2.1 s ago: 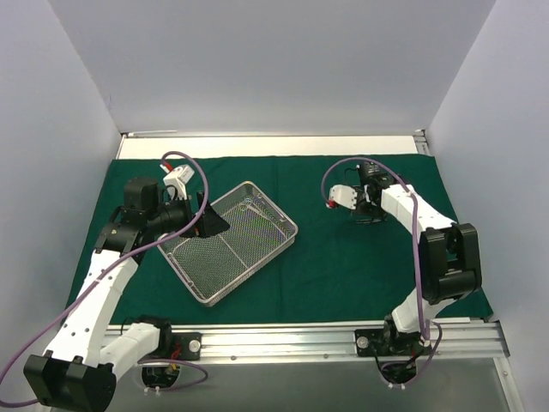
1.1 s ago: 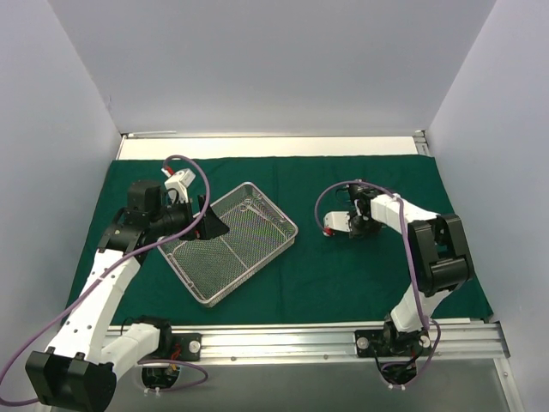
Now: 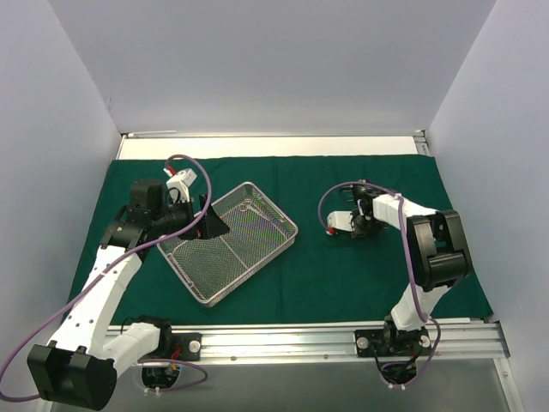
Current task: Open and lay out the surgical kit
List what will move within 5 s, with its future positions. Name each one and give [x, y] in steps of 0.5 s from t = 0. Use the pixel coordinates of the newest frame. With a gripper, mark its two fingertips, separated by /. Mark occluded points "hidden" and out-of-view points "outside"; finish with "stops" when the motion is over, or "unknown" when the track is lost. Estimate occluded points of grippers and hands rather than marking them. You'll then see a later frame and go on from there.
wire mesh tray: [227, 244] [227, 244] [227, 244] [227, 244] [227, 244] [227, 244] [227, 244] [227, 245] [227, 245] [222, 252] [219, 257]
steel scissors: [257, 213] [257, 213] [257, 213] [257, 213] [257, 213] [257, 213] [257, 213] [256, 214] [256, 214] [251, 220] [249, 225]
left gripper: [230, 229]/[223, 233] [230, 229]/[223, 233] [231, 230]/[222, 232] [234, 218]/[215, 222] [245, 206]/[227, 210] [252, 205]/[239, 206] [255, 207]/[246, 206] [255, 209]/[246, 207] [254, 211]/[246, 209] [250, 218]/[242, 216] [248, 223]/[240, 221]
right gripper: [365, 232]/[365, 228] [365, 233]/[365, 227] [359, 227]/[356, 219] [336, 213]/[320, 201] [333, 208]/[320, 194] [347, 201]/[334, 188] [353, 198]/[341, 186] [353, 198]/[341, 186] [352, 198]/[340, 186] [350, 198]/[337, 186] [332, 201]/[311, 198]

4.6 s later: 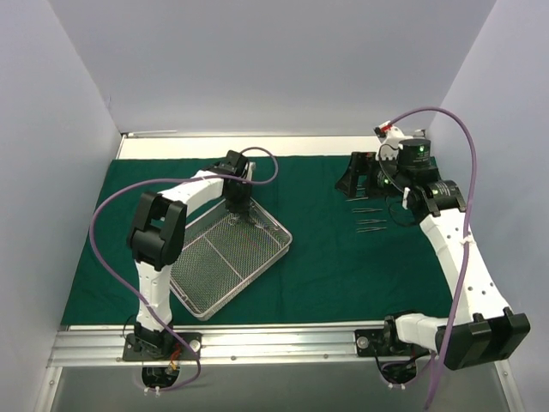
steel scissors: [250, 222] [249, 226] [249, 227] [249, 227] [249, 227] [249, 228] [247, 240] [246, 240] stops
left gripper: [249, 221]/[241, 219] [248, 223]/[240, 221] [247, 224]/[239, 223] [247, 224]/[238, 223] [247, 225]/[238, 224] [246, 227]/[238, 226] [240, 241]/[234, 238] [242, 226]/[228, 225] [244, 231]/[232, 230] [248, 238]/[235, 234] [247, 240]/[237, 235]
right gripper: [349, 197]/[335, 186] [326, 203]/[303, 202] [301, 211]/[285, 214] [292, 220]/[280, 222] [283, 228]/[275, 231] [277, 233]/[272, 236] stops

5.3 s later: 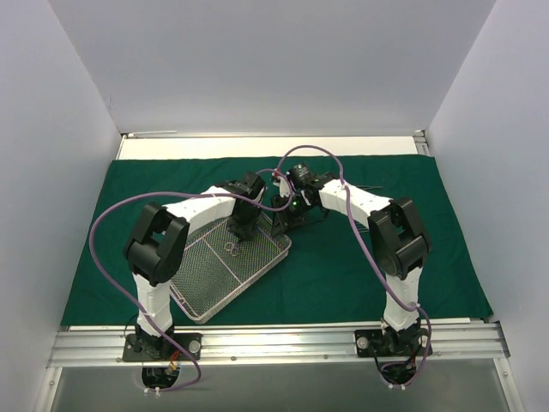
steel scissors: [242, 235] [242, 235] [235, 232] [230, 213] [240, 201] [256, 191] [267, 184] [273, 181] [273, 180] [273, 180] [277, 182]
left gripper: [246, 240]/[238, 237] [244, 239]/[240, 238] [237, 234]/[233, 233] [233, 212]/[229, 212] [244, 199]/[240, 200] [259, 190]/[255, 191] [269, 182]/[266, 185] [274, 179]/[272, 181] stops
right gripper: [277, 233]/[272, 236] [277, 233]/[272, 236] [277, 233]/[272, 236] [280, 219]/[268, 225] [279, 201]/[266, 201] [281, 185]/[270, 181] [279, 178]/[274, 173] [279, 173]/[276, 167] [273, 174]/[271, 169] stops

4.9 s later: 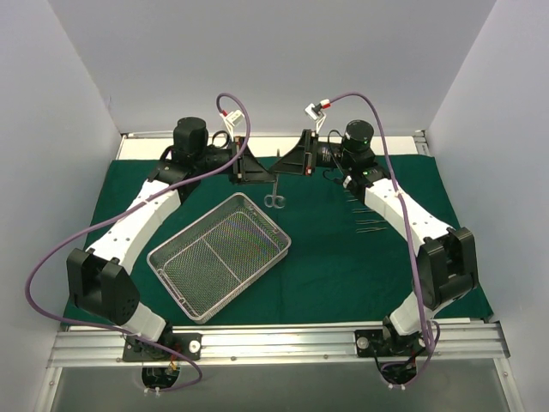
steel scissors: [276, 182] [280, 184] [308, 194] [346, 215] [347, 218] [324, 218] [286, 228] [277, 230] [277, 229] [277, 227] [264, 227]
left gripper: [276, 178]/[274, 182] [273, 180]/[271, 185] [259, 190]/[255, 194] [246, 208]/[241, 213] [248, 219]/[244, 223] [254, 218]/[251, 224] [258, 208]/[259, 216] [262, 205]/[262, 212] [265, 205]/[264, 209] [267, 202]/[265, 205] [254, 203]/[251, 206]
right gripper: [269, 172]/[268, 170] [271, 173]/[270, 171] [300, 186]/[296, 184] [336, 214]/[332, 212] [336, 218]/[332, 216] [312, 217]/[309, 215] [274, 227]/[271, 224] [267, 229]/[263, 226] [268, 229]/[264, 225] [272, 230]/[265, 225] [284, 220]/[262, 212]

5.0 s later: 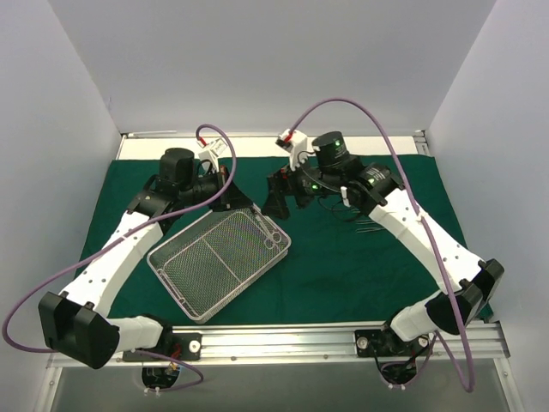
steel scissors: [263, 227] [261, 227] [260, 227] [259, 225] [257, 225] [256, 225] [281, 222] [308, 219] [346, 223] [376, 236] [376, 243]
left gripper: [253, 203]/[250, 206] [250, 203]/[248, 205] [249, 203]/[246, 205] [247, 202]/[244, 204] [245, 202]/[242, 206] [244, 203]/[240, 208] [237, 201]/[233, 206] [231, 200]/[226, 205] [229, 204]/[223, 209] [233, 215]/[227, 221] [233, 219]/[227, 225]
right gripper: [285, 220]/[262, 211] [272, 231]/[253, 224] [263, 241]/[248, 235] [261, 235]/[251, 231] [260, 233]/[253, 230] [258, 231]/[255, 228] [280, 227]/[277, 224] [302, 223]/[300, 219] [336, 226]/[334, 223] [365, 237]/[365, 234] [367, 245]/[367, 242]

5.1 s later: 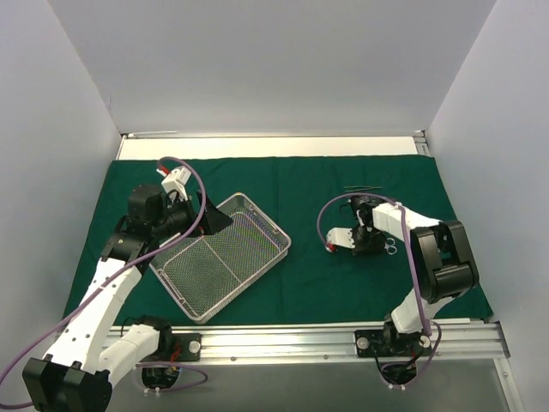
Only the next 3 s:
right gripper: [368, 247]/[368, 244] [371, 245]/[371, 242] [371, 245]/[371, 242] [369, 249]/[369, 243] [365, 249]/[364, 238] [350, 238]/[324, 221] [353, 227]/[334, 226]

